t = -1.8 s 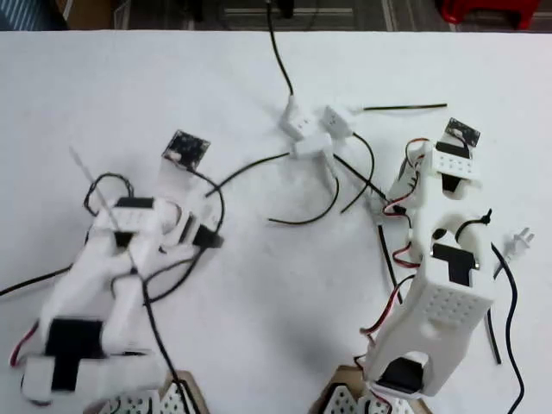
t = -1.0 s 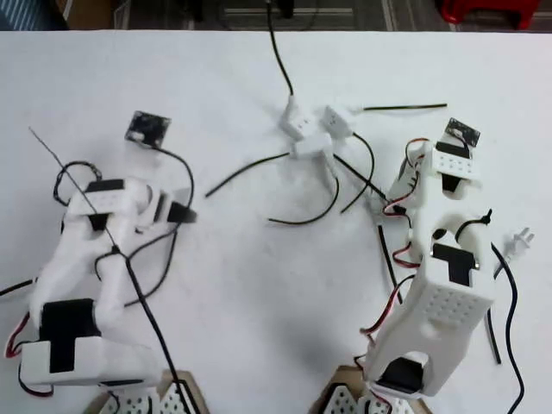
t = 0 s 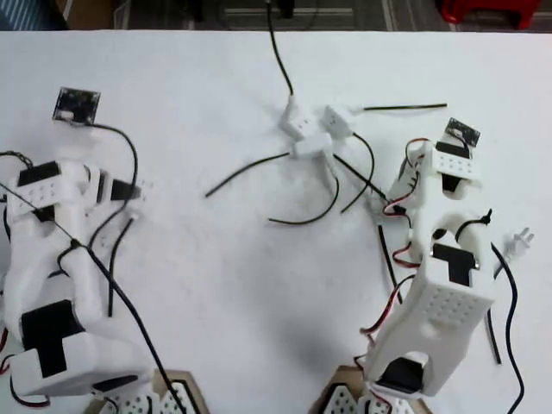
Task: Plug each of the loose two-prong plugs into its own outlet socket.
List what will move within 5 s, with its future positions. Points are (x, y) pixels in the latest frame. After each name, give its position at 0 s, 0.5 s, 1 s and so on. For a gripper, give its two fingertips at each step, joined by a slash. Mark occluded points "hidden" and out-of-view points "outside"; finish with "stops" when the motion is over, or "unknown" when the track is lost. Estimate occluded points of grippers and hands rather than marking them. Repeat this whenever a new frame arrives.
white outlet socket with black cord: (141, 198) (145, 204) (183, 213) (222, 223) (228, 221) (236, 223) (236, 231) stops
left gripper: (122, 194)/(141, 193) (136, 197)/(177, 215) (173, 206)/(204, 223) (210, 215)/(232, 232) (216, 214)/(239, 233) (220, 216)/(277, 256) (224, 225)/(294, 266) (221, 225)/(292, 246) (219, 224)/(292, 235) stops
right gripper: (416, 207)/(433, 211) (416, 207)/(433, 211) (416, 207)/(433, 211) (417, 207)/(434, 211) (416, 207)/(433, 211) (416, 207)/(433, 211) (416, 198)/(436, 203) (465, 213)/(491, 223) (497, 227)/(526, 242) (503, 237)/(529, 252) (508, 239)/(527, 253)

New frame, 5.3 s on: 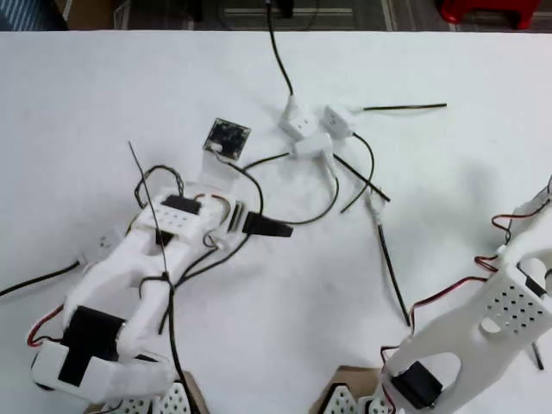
white two-prong plug with black cord: hidden hidden hidden hidden hidden (406, 44) (381, 55) (361, 70) (357, 99) (354, 128) (355, 138)
left gripper: (220, 223)/(293, 232) (220, 223)/(293, 232) (220, 222)/(293, 232) (221, 221)/(293, 231) (221, 221)/(293, 230) (221, 221)/(293, 230) (222, 219)/(294, 229) (223, 215)/(295, 225) (226, 202)/(298, 213) (229, 188)/(301, 200) (208, 138)/(299, 177)
right gripper: (511, 239)/(525, 251) (490, 176)/(505, 185) (463, 112)/(479, 117) (428, 47)/(446, 48) (407, 31)/(429, 30) (394, 47)/(422, 47) (370, 55)/(394, 55) (349, 67)/(372, 65) (345, 93)/(368, 88) (341, 120)/(365, 112) (344, 129)/(367, 122)

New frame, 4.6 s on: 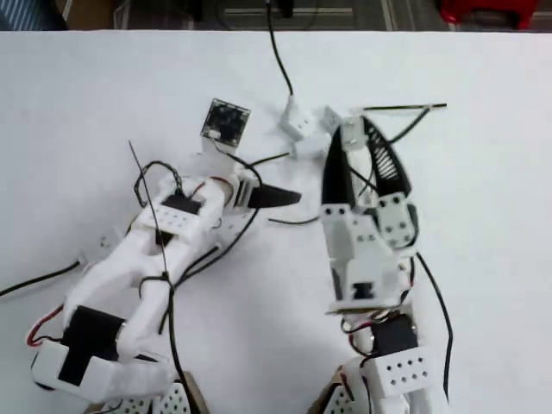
white two-prong plug with black cord: (353, 134) (356, 140) (355, 147) (348, 157) (340, 166) (337, 170) (337, 166) (321, 173) (275, 208) (241, 208) (241, 208)
left gripper: (229, 185)/(302, 198) (202, 126)/(298, 172) (198, 93)/(305, 162) (229, 102)/(329, 177) (259, 111)/(353, 192) (263, 131)/(354, 213) (260, 140)/(345, 213) (266, 120)/(328, 148) (215, 113)/(270, 123) (139, 132)/(176, 125) (130, 169)/(143, 156)
right gripper: (341, 125)/(364, 116) (345, 130)/(368, 123) (344, 138)/(368, 130) (336, 148)/(360, 139) (328, 158)/(353, 148) (326, 161)/(349, 151) (326, 162)/(348, 151) (331, 159)/(348, 150) (340, 157)/(350, 155) (325, 175)/(338, 168) (273, 202)/(292, 186)

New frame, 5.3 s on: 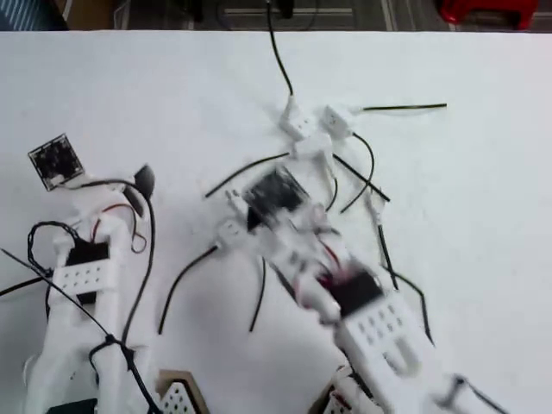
white two-prong plug with black cord: (241, 208) hidden hidden hidden hidden hidden hidden (274, 102) (290, 116) (300, 113) (306, 119)
left gripper: (135, 177)/(148, 165) (136, 173)/(149, 160) (136, 171)/(150, 157) (136, 171)/(150, 157) (136, 171)/(150, 157) (136, 171)/(150, 157) (136, 171)/(150, 157) (137, 170)/(152, 156) (144, 155)/(170, 142) (158, 121)/(201, 113) (173, 99)/(221, 100)
right gripper: (248, 207)/(267, 189) (238, 212)/(261, 194) (235, 215)/(257, 199) (238, 215)/(257, 203) (238, 206)/(254, 196) (240, 176)/(255, 167) (252, 126)/(270, 116) (266, 113)/(287, 100) (280, 120)/(299, 106) (290, 112)/(308, 100) (295, 114)/(314, 102)

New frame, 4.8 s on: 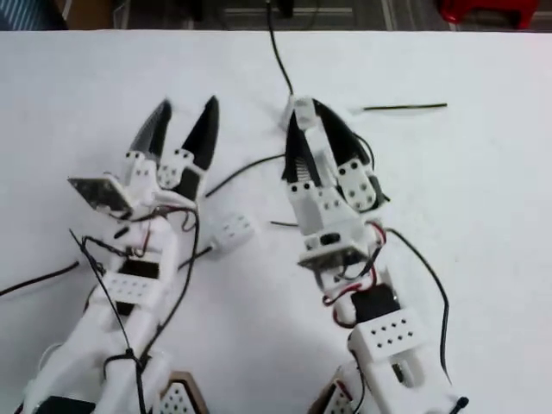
white two-prong plug with black cord: (304, 115) (308, 124) (261, 134) (257, 141) (258, 150) (263, 157) (259, 161) hidden hidden hidden hidden
left gripper: (168, 99)/(215, 96) (179, 99)/(229, 105) (204, 129)/(255, 143) (215, 142)/(264, 152) (210, 140)/(260, 152) (203, 137)/(254, 147) (192, 133)/(243, 143) (156, 145)/(204, 146) (107, 168)/(152, 158) (68, 187)/(110, 166) (70, 187)/(113, 166)
right gripper: (293, 111)/(313, 98) (297, 118)/(316, 107) (252, 133)/(269, 116) (251, 146)/(266, 126) (255, 163)/(270, 144) (256, 166)/(273, 152) (252, 170)/(268, 156) (250, 168)/(266, 155) (252, 163)/(268, 151) (252, 160)/(268, 150) (244, 173)/(259, 164)

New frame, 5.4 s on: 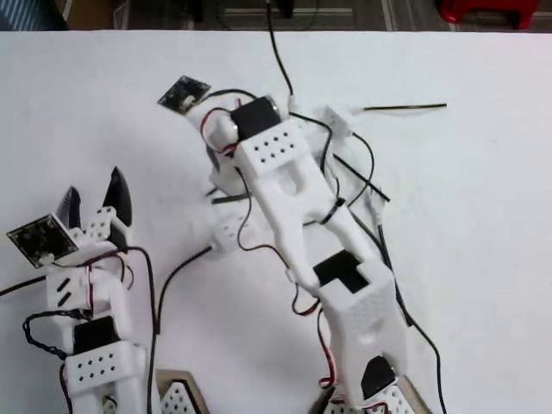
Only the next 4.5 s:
white outlet socket with black cord: (231, 233) (231, 233) (231, 233) (231, 233) (235, 234) (234, 235) (234, 235) (232, 246) (233, 250) (233, 251)
right gripper: (232, 196)/(248, 186) (232, 212)/(248, 202) (233, 220)/(248, 209) (235, 221)/(250, 210) (242, 217)/(257, 207) (240, 222)/(256, 211) (239, 223)/(255, 213) (251, 258)/(268, 247) (257, 268)/(273, 256) (249, 246)/(268, 233)

